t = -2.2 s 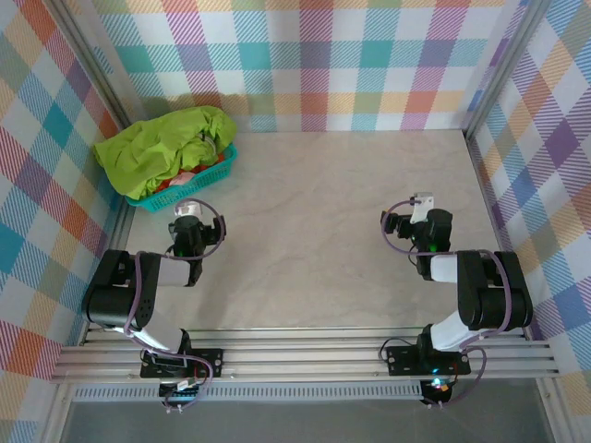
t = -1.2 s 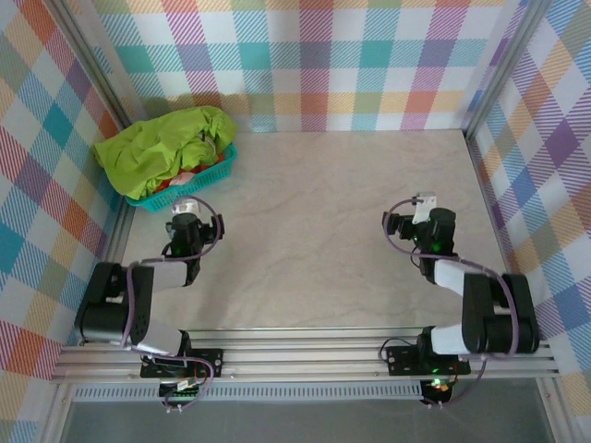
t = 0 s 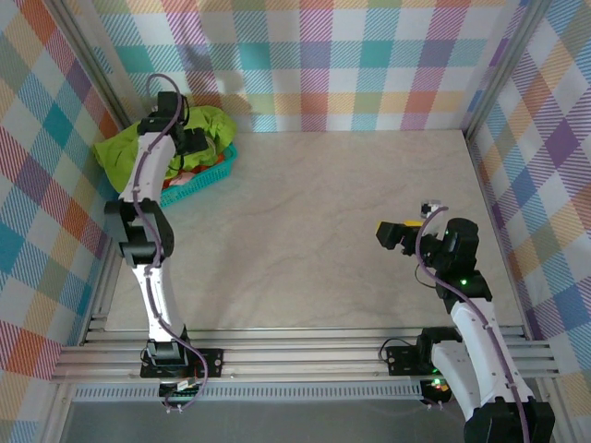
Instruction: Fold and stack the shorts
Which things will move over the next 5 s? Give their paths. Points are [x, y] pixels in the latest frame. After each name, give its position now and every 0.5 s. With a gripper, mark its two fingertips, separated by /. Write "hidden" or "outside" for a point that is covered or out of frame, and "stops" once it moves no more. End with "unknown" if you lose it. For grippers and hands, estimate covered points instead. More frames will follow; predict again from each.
lime green shorts: [164, 148] [164, 148] [175, 140] [194, 132] [260, 169] [326, 207] [352, 221] [351, 219] [308, 207] [311, 246] [314, 257]
robot's left gripper: [167, 154]/[196, 145] [180, 158]/[183, 157] [165, 115]/[165, 115] [209, 88]/[209, 88] [262, 129]/[289, 130] [257, 205]/[285, 202] [274, 211]/[298, 208] [284, 199]/[286, 199] [241, 128]/[241, 128] [229, 122]/[250, 114] [237, 188]/[265, 180]
robot's right gripper: [379, 222]/[403, 223] [378, 226]/[401, 228] [378, 227]/[402, 228] [380, 221]/[404, 223] [386, 213]/[411, 218] [384, 239]/[406, 254] [369, 256]/[390, 272] [371, 267]/[375, 270] [392, 233]/[392, 233] [378, 255]/[401, 259] [349, 213]/[373, 219]

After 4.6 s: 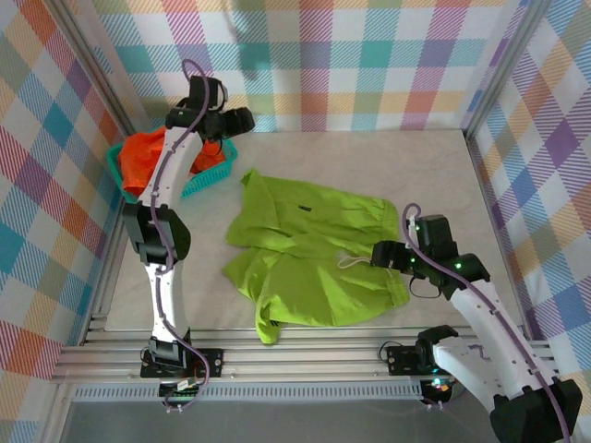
lime green shorts: [314, 257] [314, 257] [314, 257] [314, 257] [313, 256] [312, 256] [314, 248] [317, 214] [306, 163] [272, 145] [292, 191]
robot's left gripper: [227, 130]/[250, 122] [238, 199]/[265, 190] [230, 197]/[254, 188] [238, 187]/[255, 181] [243, 183]/[256, 178] [242, 188]/[254, 185] [248, 185]/[248, 185] [226, 136]/[227, 136] [194, 74]/[194, 74] [119, 21]/[119, 21] [208, 48]/[208, 48]
robot's right gripper: [376, 253]/[401, 257] [347, 208]/[370, 214] [386, 197]/[405, 209] [382, 203]/[398, 215] [379, 204]/[389, 213] [381, 205]/[385, 209] [386, 201]/[386, 202] [405, 176]/[406, 177] [429, 141]/[430, 141] [440, 122]/[441, 122] [429, 153]/[429, 153]

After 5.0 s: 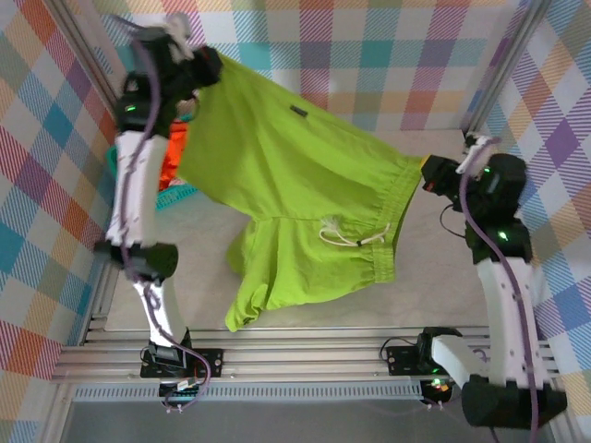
lime green shorts: [292, 191] [312, 216] [329, 236] [329, 236] [329, 236] [328, 236] [327, 233] [325, 230] [324, 226] stops
robot's left gripper: [217, 55]/[217, 55] [253, 139]/[276, 134] [238, 237]/[261, 228] [258, 254]/[274, 247] [251, 257]/[268, 250] [256, 266]/[270, 261] [263, 262]/[263, 262] [244, 225]/[244, 225] [226, 225]/[248, 212] [234, 266]/[260, 254] [228, 301]/[246, 288]
robot's right gripper: [427, 157]/[427, 157] [409, 163]/[431, 173] [376, 195]/[396, 205] [373, 200]/[393, 211] [373, 204]/[393, 215] [374, 203]/[394, 214] [374, 206]/[394, 216] [379, 190]/[400, 201] [380, 179]/[400, 191] [380, 173]/[400, 186] [385, 204]/[403, 220]

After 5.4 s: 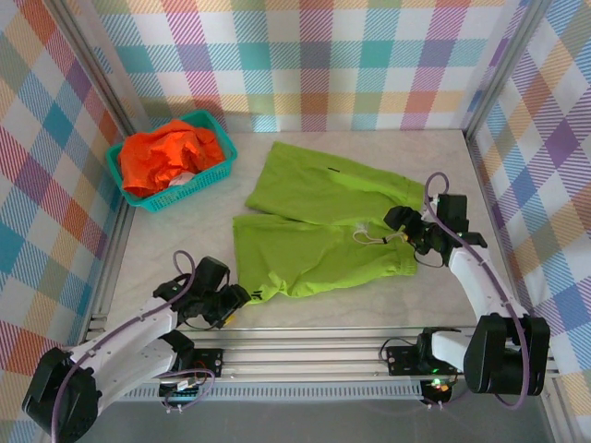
lime green shorts: [324, 222] [325, 222] [326, 222] [326, 221] [327, 220] [325, 216] [323, 212] [322, 212] [320, 207] [317, 215] [315, 226]
robot's left gripper: [234, 315]/[247, 302] [241, 308]/[250, 299] [246, 297]/[248, 295] [245, 257]/[245, 257] [242, 258]/[242, 258] [242, 258]/[242, 258] [241, 258]/[241, 258] [240, 259]/[240, 259] [236, 257]/[236, 257] [209, 219]/[209, 219] [187, 198]/[187, 198]
robot's right gripper: [387, 219]/[404, 234] [386, 222]/[404, 238] [385, 227]/[402, 242] [394, 246]/[407, 261] [401, 277]/[409, 290] [400, 267]/[407, 280] [403, 248]/[412, 262] [397, 254]/[408, 272] [401, 259]/[401, 260] [409, 224]/[410, 225] [412, 214]/[413, 215]

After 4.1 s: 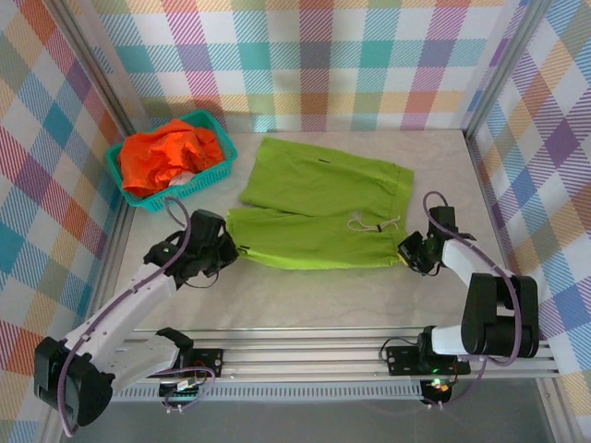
lime green shorts: [319, 206] [317, 217] [314, 228] [314, 237] [324, 237] [329, 236] stops
robot's left gripper: [232, 252]/[232, 252] [201, 211]/[201, 211] [192, 196]/[192, 196] [223, 191]/[223, 191] [223, 192]/[246, 180] [246, 206]/[273, 191] [264, 202]/[288, 188] [261, 193]/[284, 179] [253, 181]/[277, 165] [274, 258]/[299, 244] [263, 259]/[288, 246]
robot's right gripper: [402, 256]/[402, 256] [411, 217]/[412, 218] [413, 215]/[414, 216] [414, 221]/[414, 222] [410, 199]/[423, 212] [383, 192]/[402, 211] [375, 194]/[393, 212] [378, 195]/[395, 214] [382, 188]/[399, 209] [390, 220]/[408, 243] [393, 226]/[409, 249]

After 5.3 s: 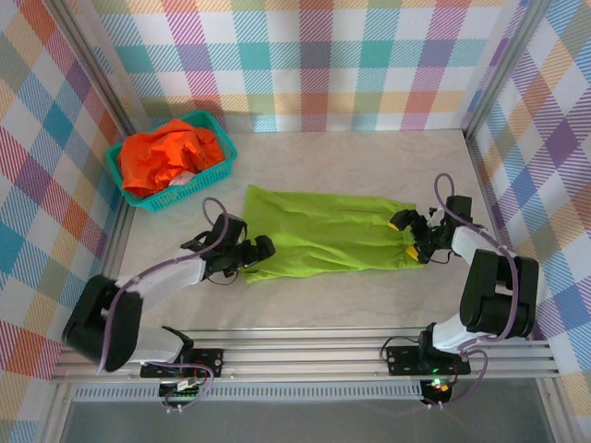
lime green shorts: [329, 234] [328, 234] [327, 234] [323, 236] [320, 238] [320, 238] [322, 237] [324, 236] [331, 233] [341, 230] [353, 230]
robot's left gripper: [243, 263]/[270, 250] [231, 284]/[250, 272] [242, 284]/[253, 276] [250, 279]/[252, 278] [231, 271]/[231, 271] [215, 271]/[235, 259] [245, 257]/[269, 242] [250, 263]/[273, 249] [249, 262]/[272, 248] [239, 256]/[264, 243] [253, 258]/[272, 248]
robot's right gripper: [391, 225]/[406, 248] [389, 225]/[405, 248] [389, 225]/[405, 248] [389, 225]/[405, 248] [388, 225]/[403, 248] [386, 225]/[402, 248] [398, 220]/[423, 236] [395, 235]/[414, 247] [398, 237]/[399, 238] [421, 206]/[423, 206] [402, 183]/[403, 182]

